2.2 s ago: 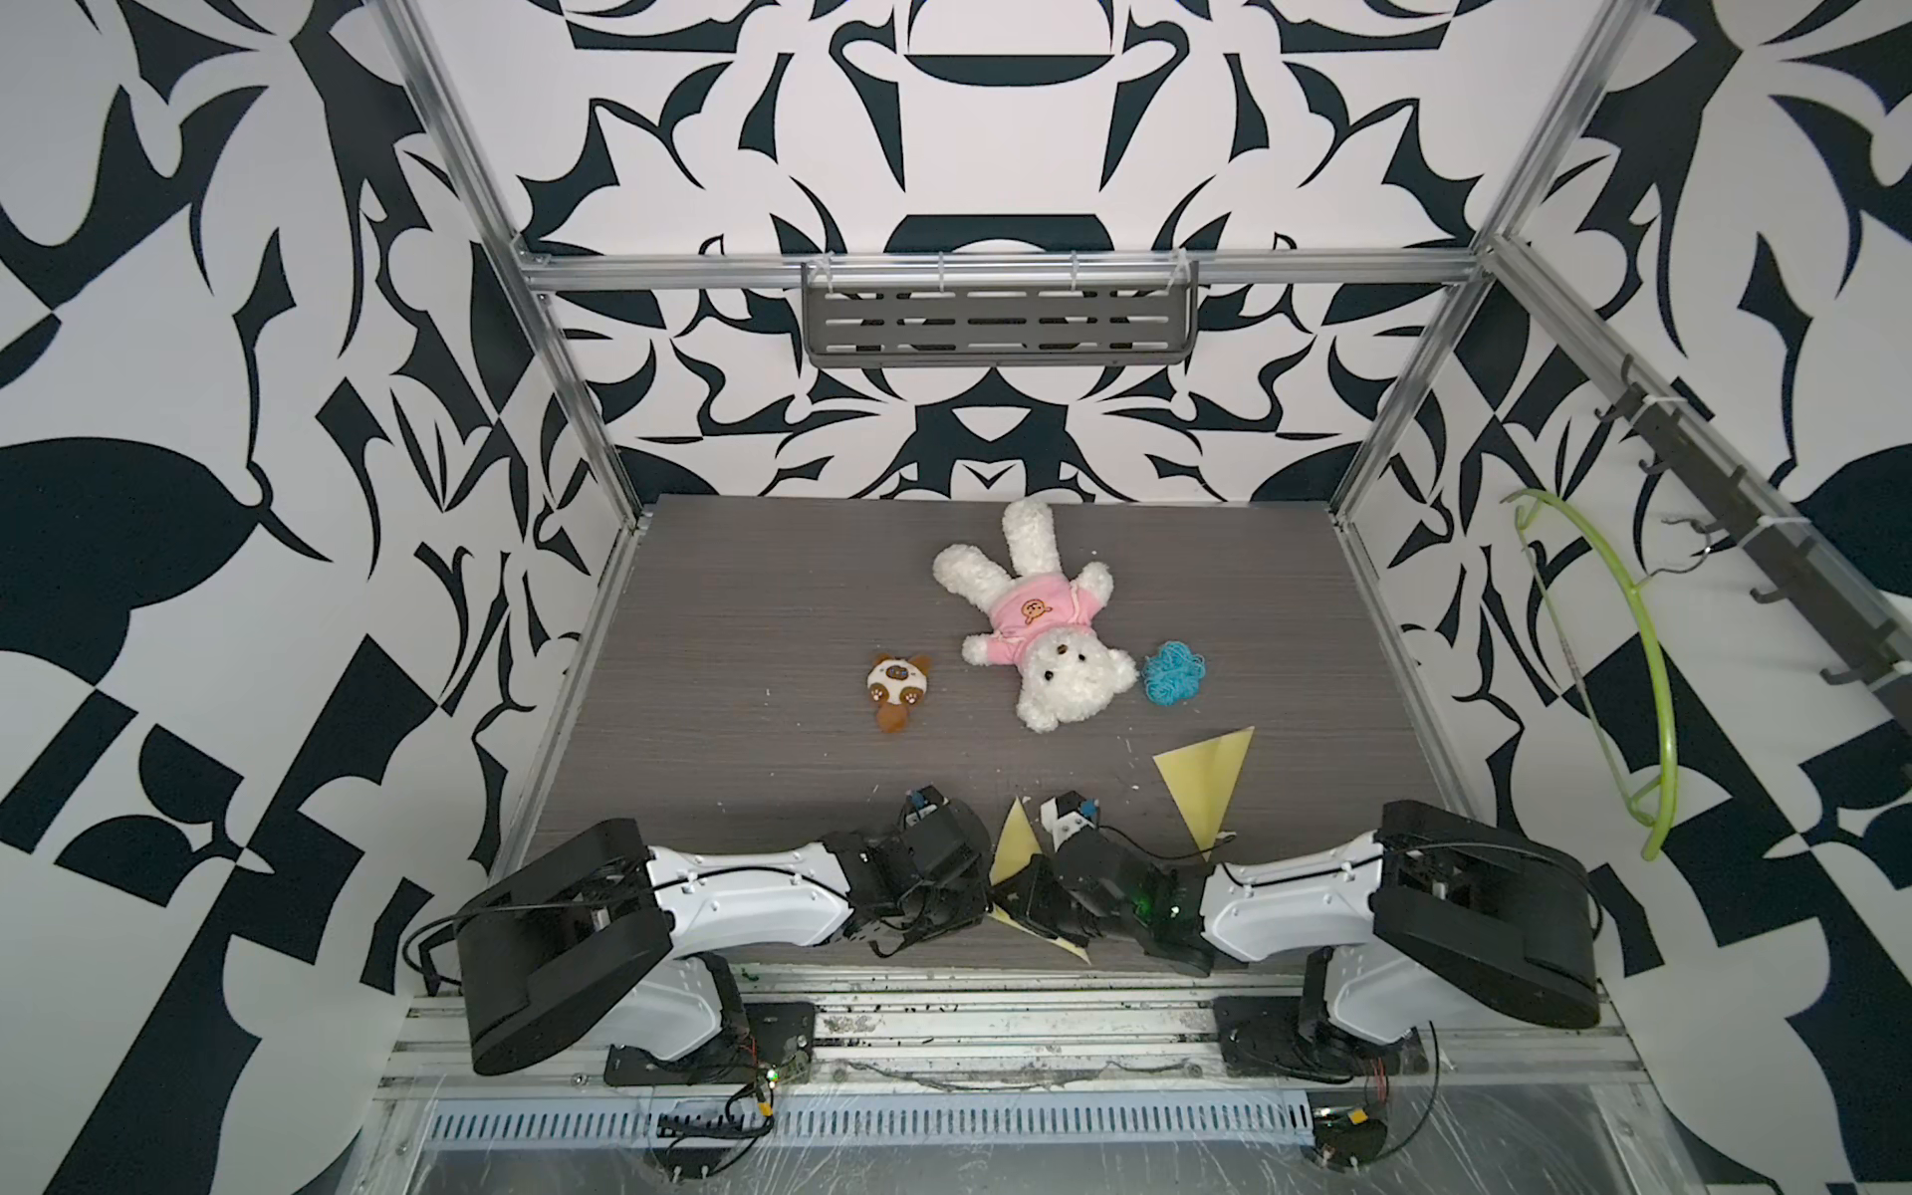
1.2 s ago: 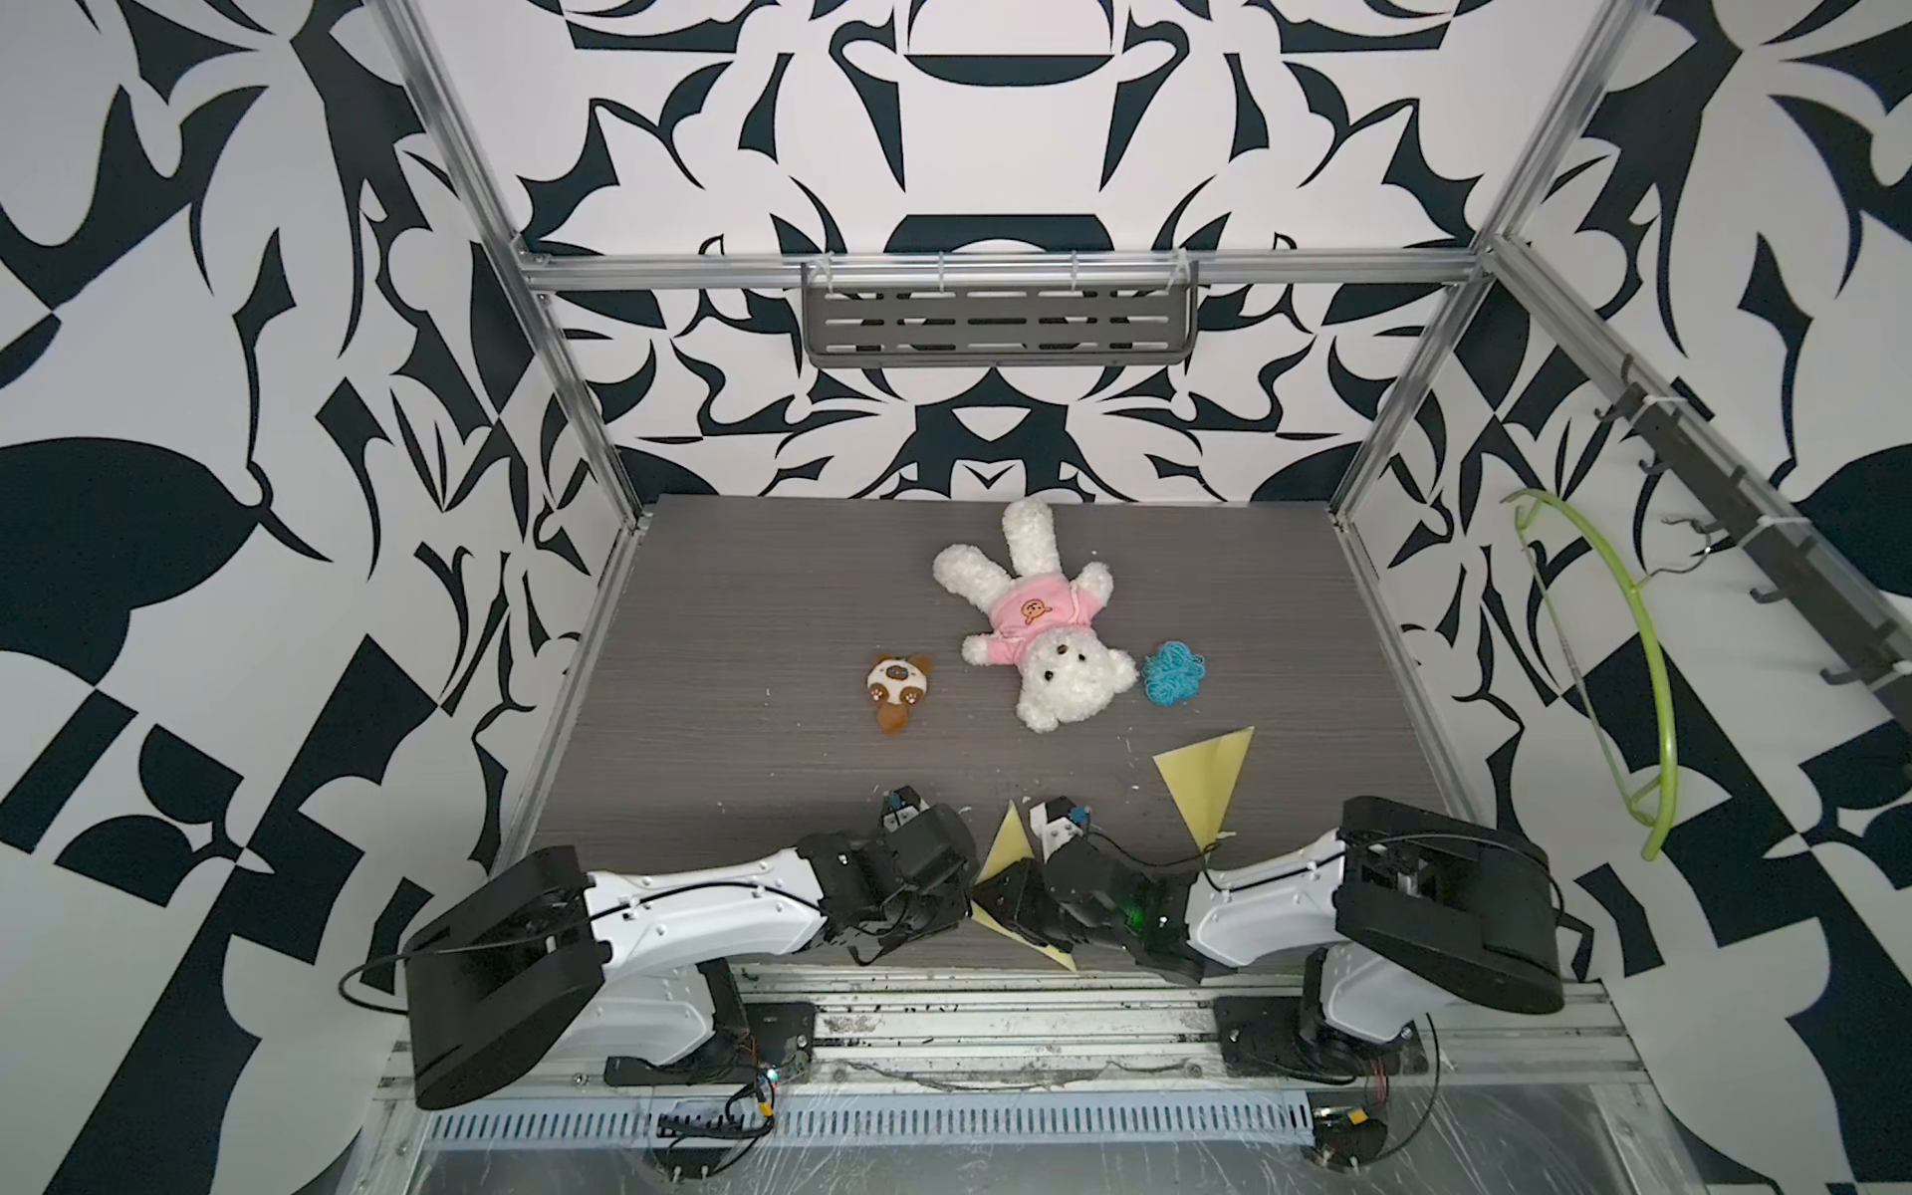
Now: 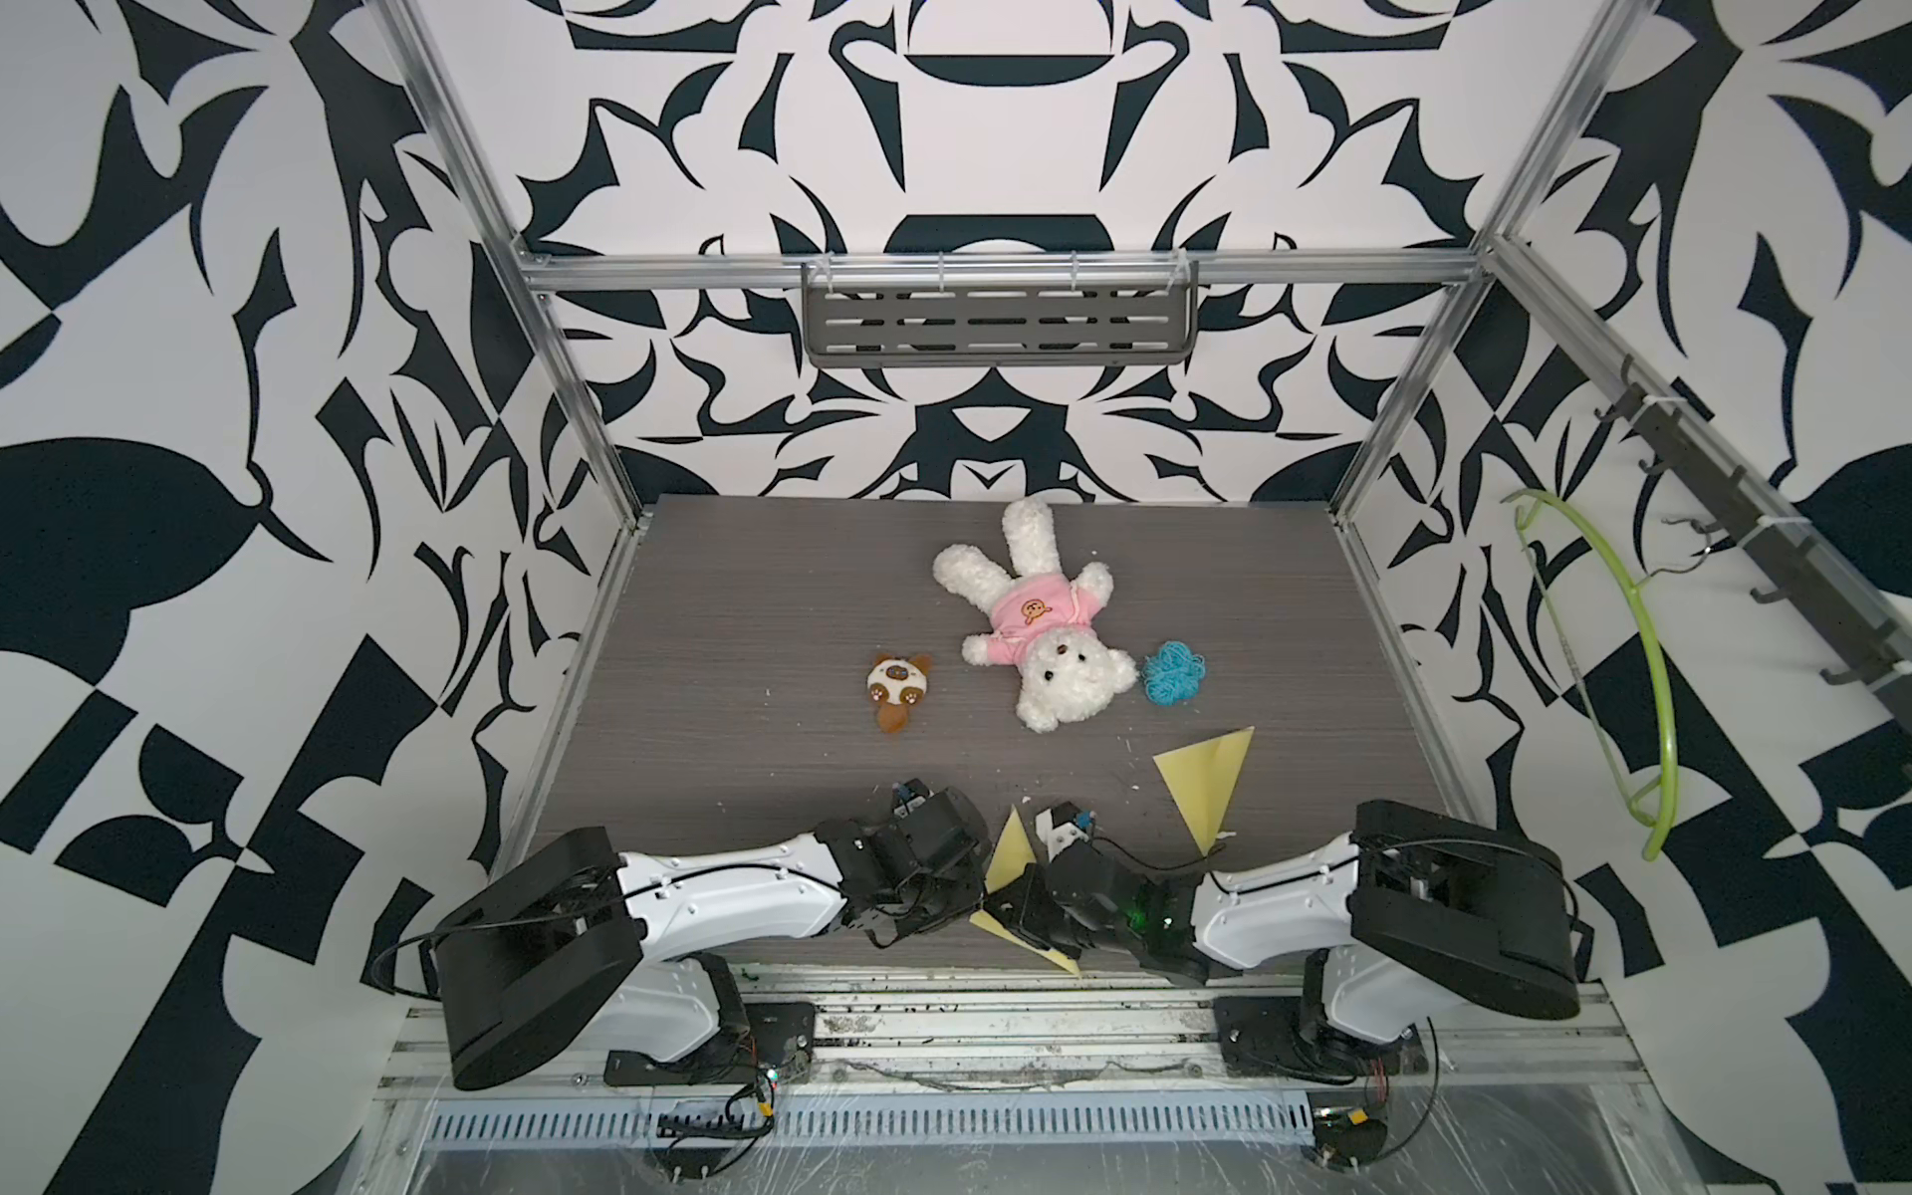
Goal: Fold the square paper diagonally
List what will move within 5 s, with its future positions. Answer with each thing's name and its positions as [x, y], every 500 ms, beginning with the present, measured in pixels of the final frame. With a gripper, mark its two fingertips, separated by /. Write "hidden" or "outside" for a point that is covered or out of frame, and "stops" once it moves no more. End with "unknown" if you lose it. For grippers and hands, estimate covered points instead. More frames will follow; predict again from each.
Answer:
right gripper: [983, 896]/[986, 905] [983, 896]/[986, 905] [982, 896]/[985, 905] [980, 896]/[983, 905] [983, 896]/[986, 905] [983, 896]/[986, 905] [994, 895]/[997, 904] [1005, 894]/[1008, 903] [1033, 895]/[1036, 904] [1056, 903]/[1059, 912] [1061, 908]/[1064, 917]

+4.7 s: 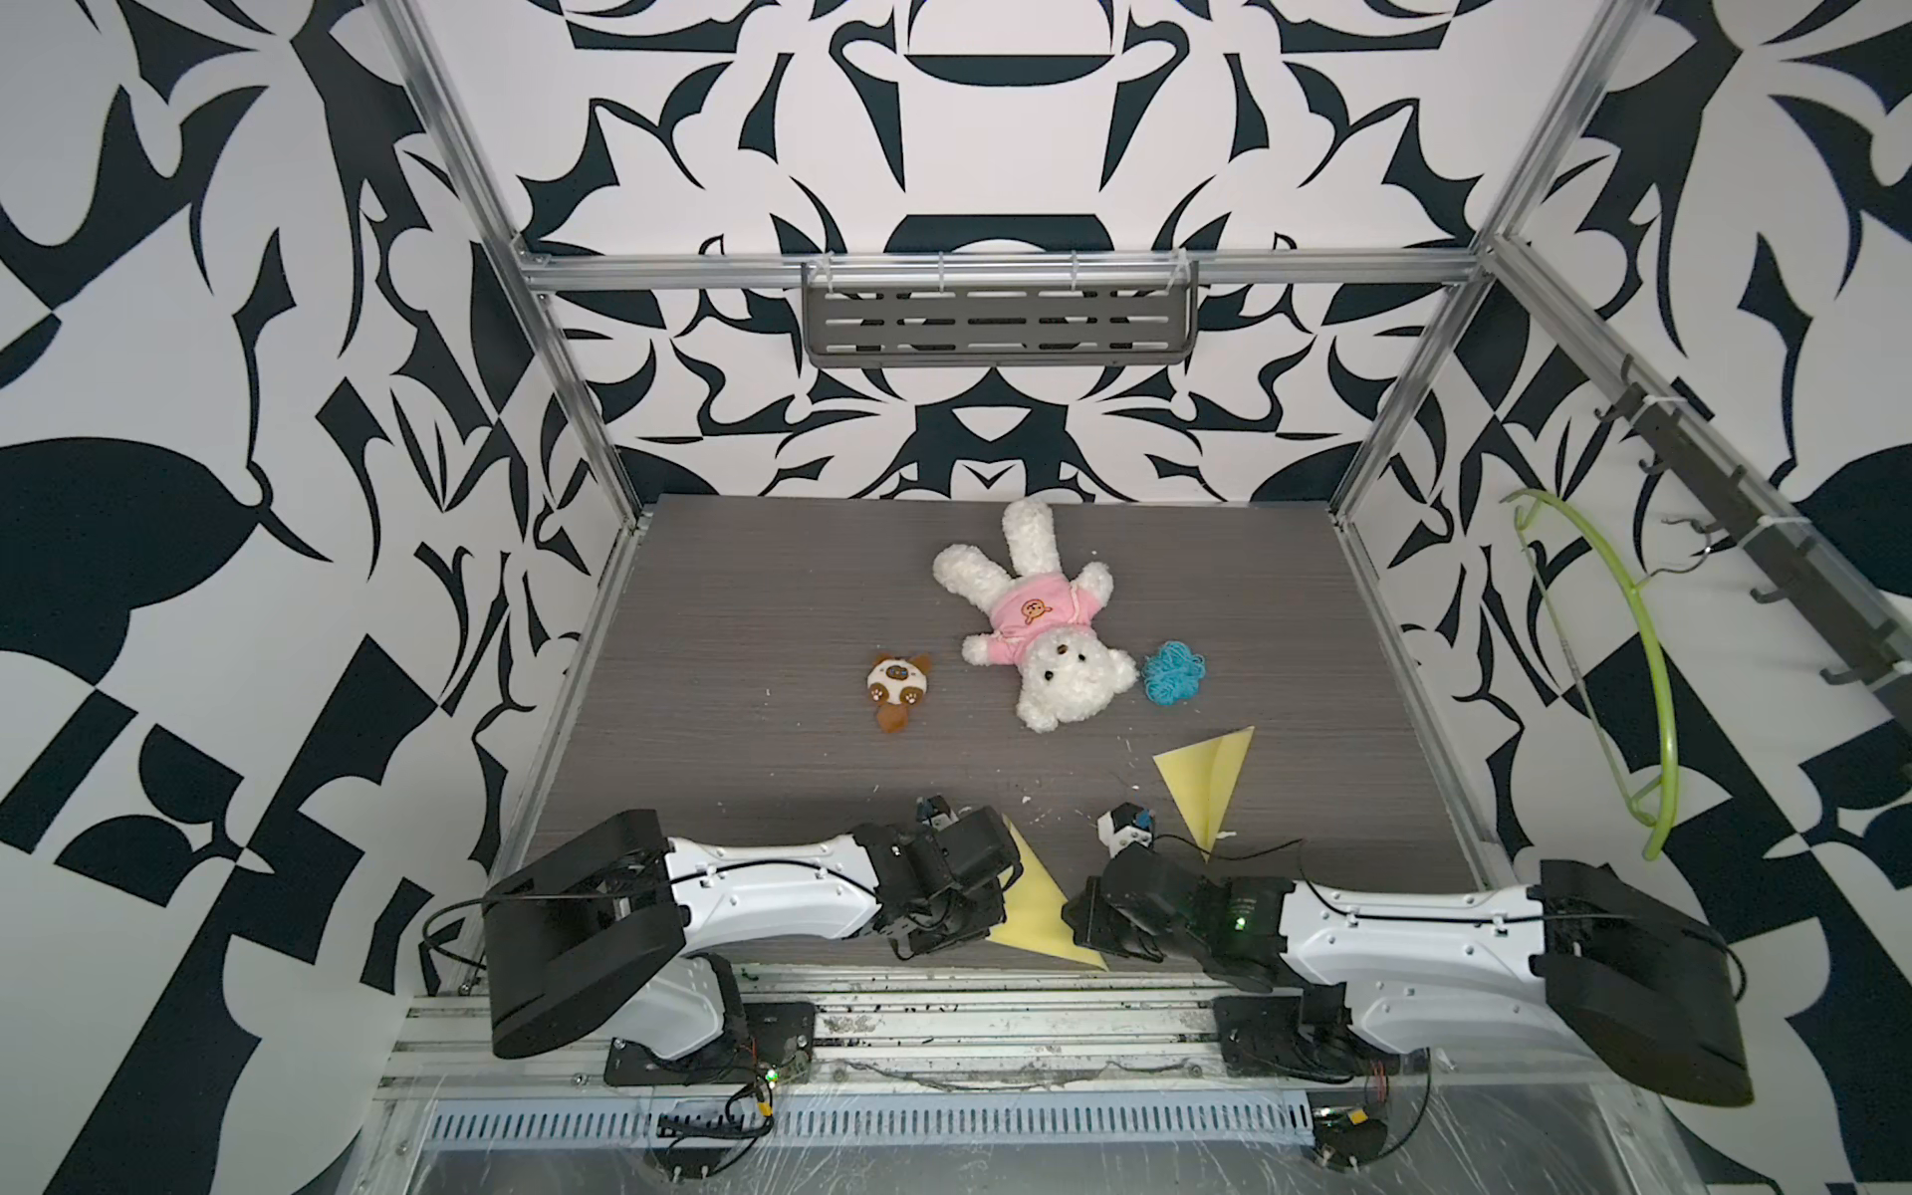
left gripper: [1004, 905]/[1001, 917] [1004, 857]/[1001, 869] [1060, 857]/[1054, 869] [1058, 869]/[1052, 881] [1043, 866]/[1037, 878] [1025, 860]/[1019, 872] [1025, 864]/[1019, 876] [1025, 869]/[1019, 880] [1032, 867]/[1026, 879] stops
right gripper: [1061, 908]/[1064, 917] [1061, 908]/[1064, 917] [1061, 908]/[1064, 917] [1061, 908]/[1064, 917] [1061, 908]/[1064, 917] [1061, 908]/[1064, 917] [1059, 908]/[1062, 917] [1058, 908]/[1061, 917] [1062, 911]/[1065, 920] [1073, 930]/[1076, 939] [1101, 957]/[1104, 966]

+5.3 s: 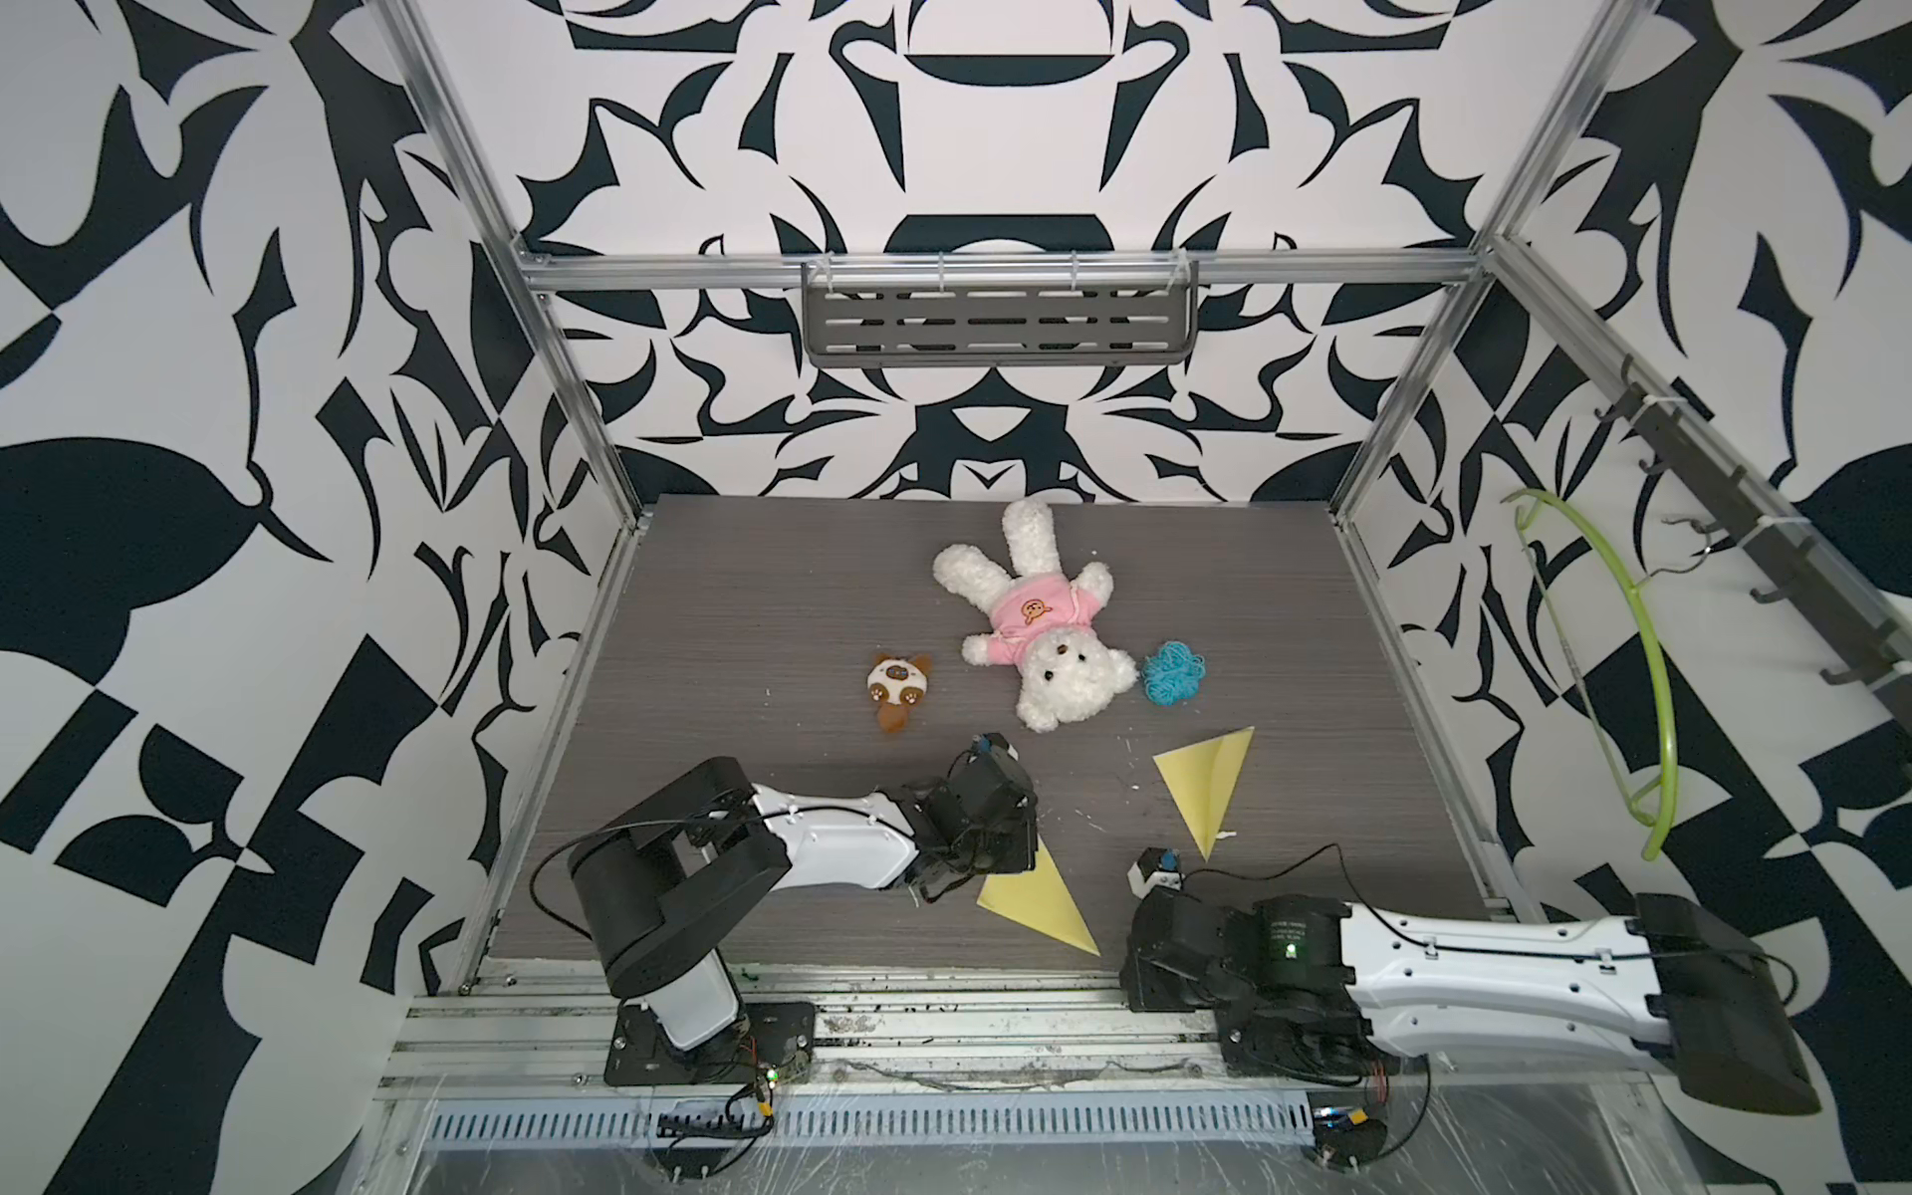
yellow folded paper: [1034, 887] [1014, 875] [1001, 866] stops
left gripper: [1034, 851]/[1028, 863] [1016, 844]/[1010, 856] [1004, 839]/[998, 851] [1004, 839]/[998, 851] [1002, 838]/[996, 850] [995, 838]/[989, 850] [992, 839]/[986, 851] [989, 836]/[983, 848] [976, 817]/[970, 829] [952, 785]/[946, 797] [933, 743]/[929, 755]
right gripper: [1120, 974]/[1123, 983] [1063, 902]/[1066, 913] [1026, 861]/[1029, 873] [1032, 882]/[1035, 892] [1057, 919]/[1060, 928] [1067, 893]/[1070, 904] [1037, 865]/[1040, 875] [1013, 870]/[1016, 879] [1018, 877]/[1021, 886] [1016, 880]/[1019, 889] [1013, 861]/[1017, 870]

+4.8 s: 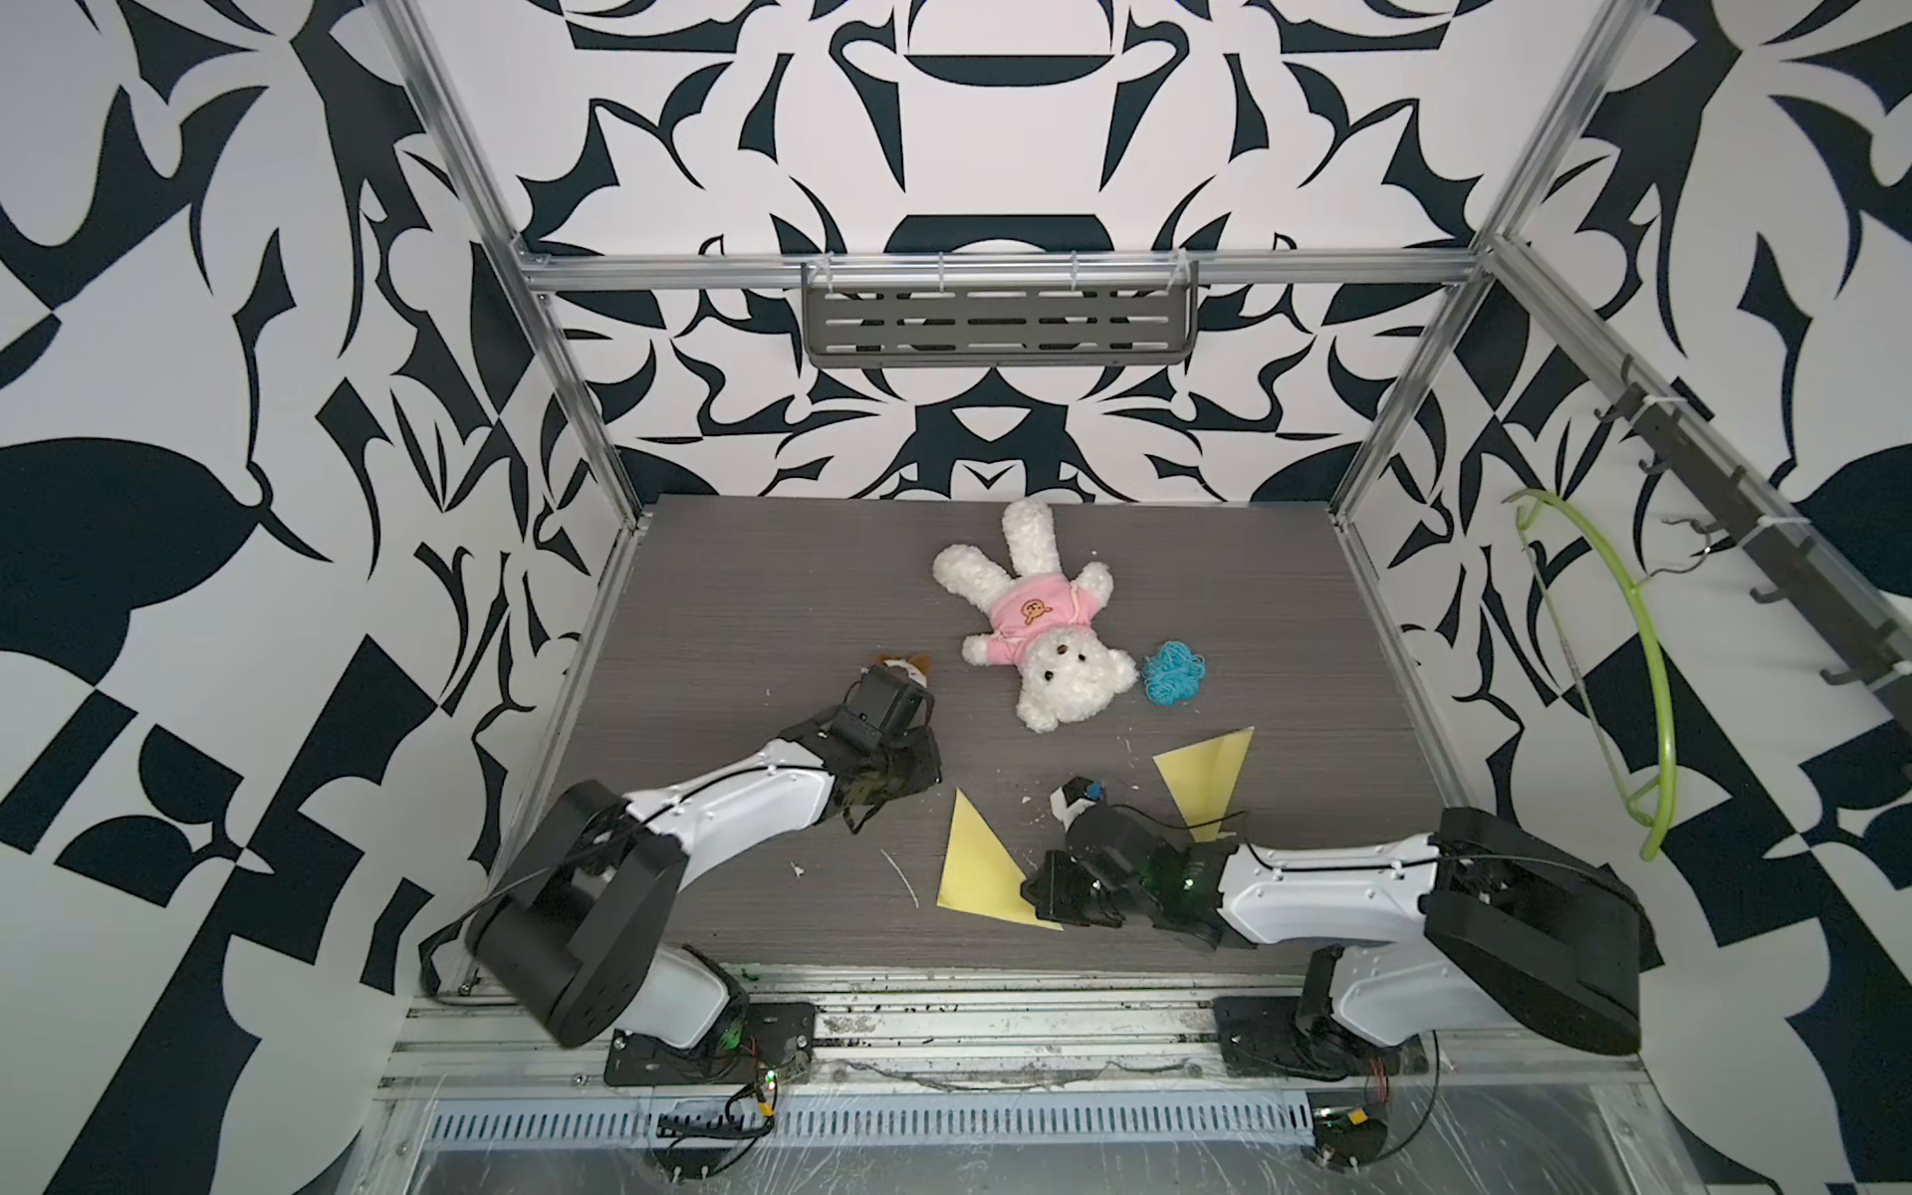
left gripper: [938, 771]/[932, 783] [929, 723]/[926, 735] [929, 726]/[926, 738] [935, 801]/[932, 813] [968, 854]/[965, 866] [979, 868]/[976, 880] [985, 867]/[983, 879] [986, 864]/[983, 876] [994, 855]/[989, 867] stops
right gripper: [1019, 887]/[1022, 896] [1010, 841]/[1013, 851] [1013, 836]/[1016, 848] [968, 884]/[971, 896] [971, 893]/[974, 902] [985, 893]/[988, 902] [1003, 821]/[1006, 832] [981, 790]/[985, 802] stops

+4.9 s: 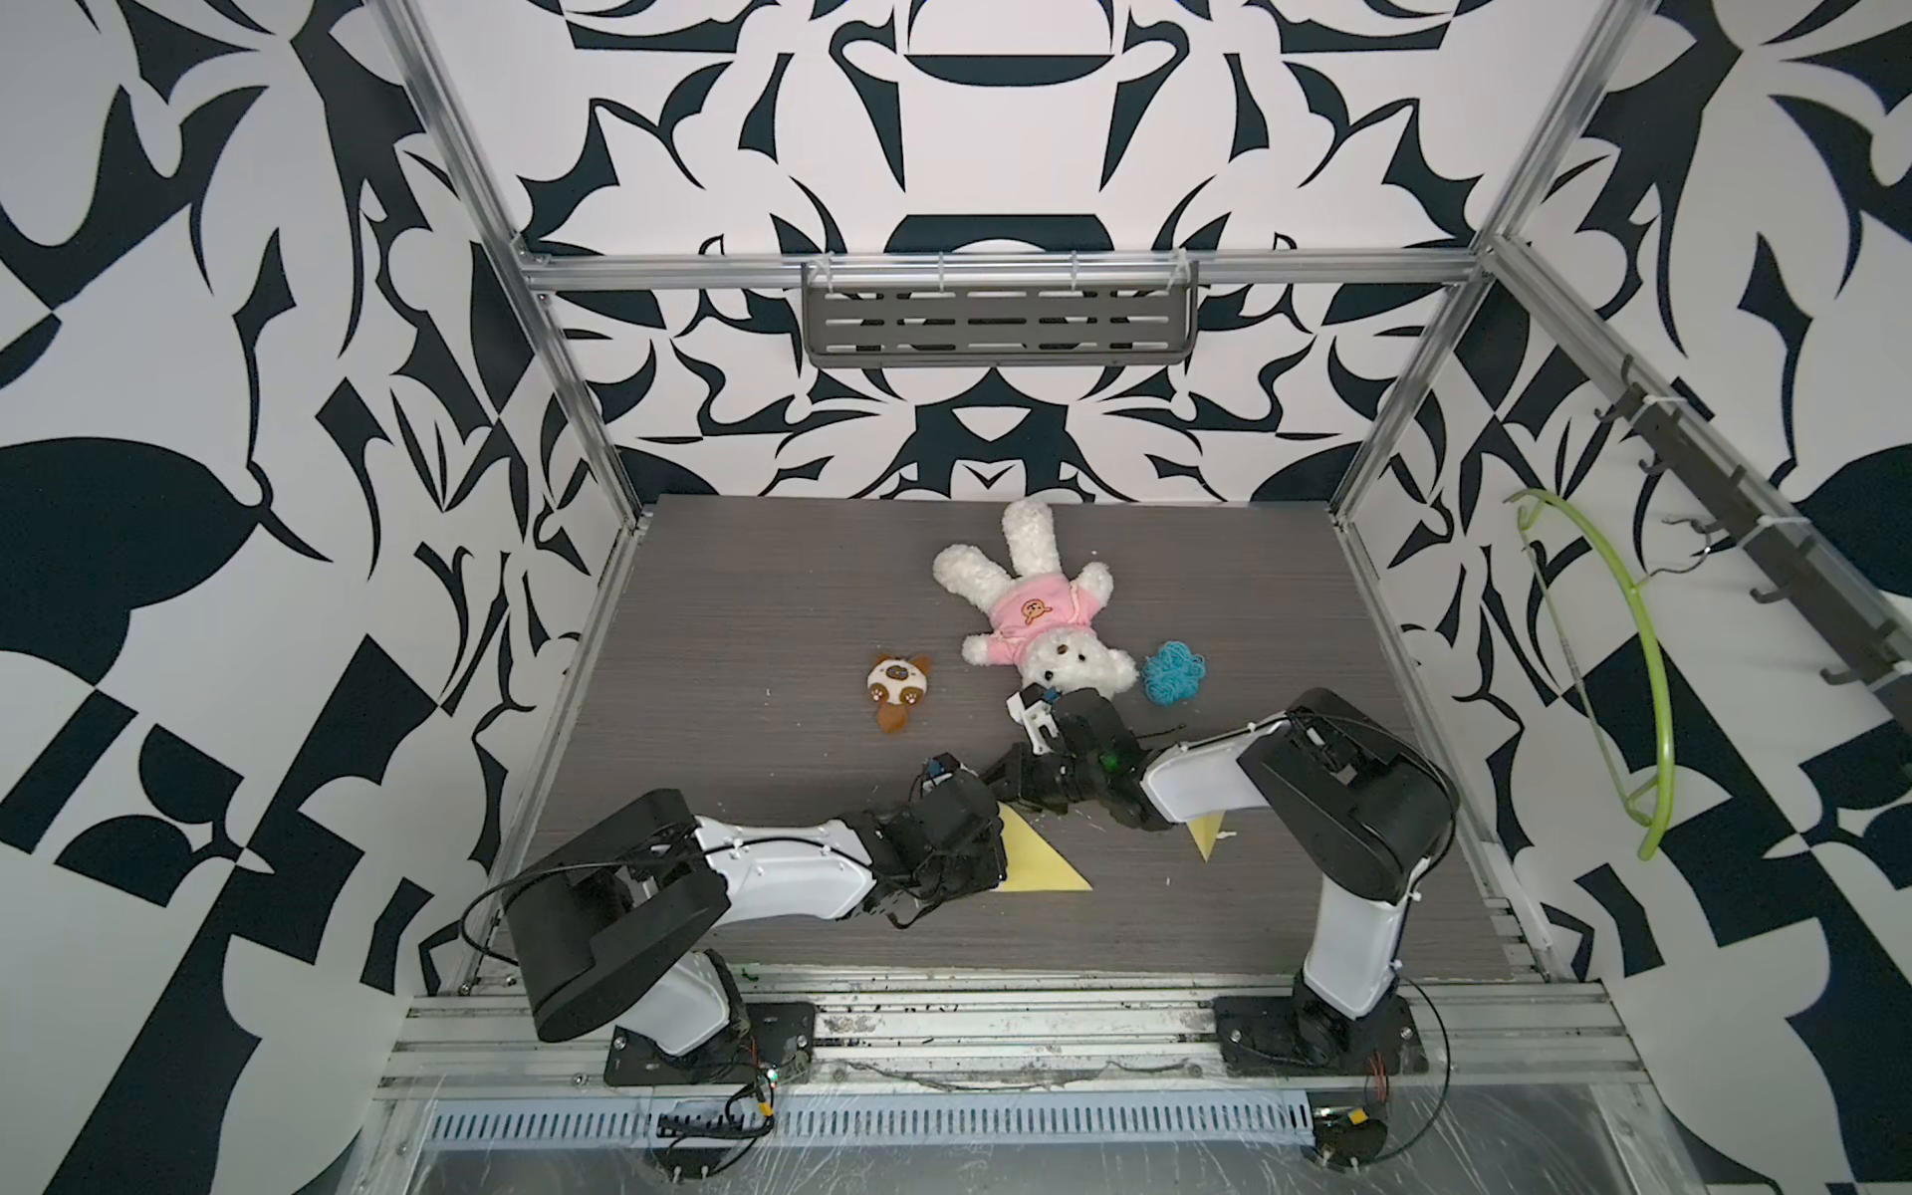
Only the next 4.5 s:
left gripper: [1004, 866]/[998, 878] [1002, 870]/[996, 882] [1001, 872]/[996, 884] [1004, 872]/[998, 884] [1002, 867]/[996, 879] [1005, 843]/[999, 855] [1019, 816]/[1013, 828] stops
right gripper: [977, 780]/[980, 792] [993, 757]/[996, 769] [1009, 753]/[1012, 765] [1017, 815]/[1020, 827] [1020, 826]/[1023, 838] [1022, 828]/[1025, 839] [1023, 828]/[1026, 839] [1031, 840]/[1034, 852] [1053, 879]/[1056, 891] [1091, 889]/[1093, 901]

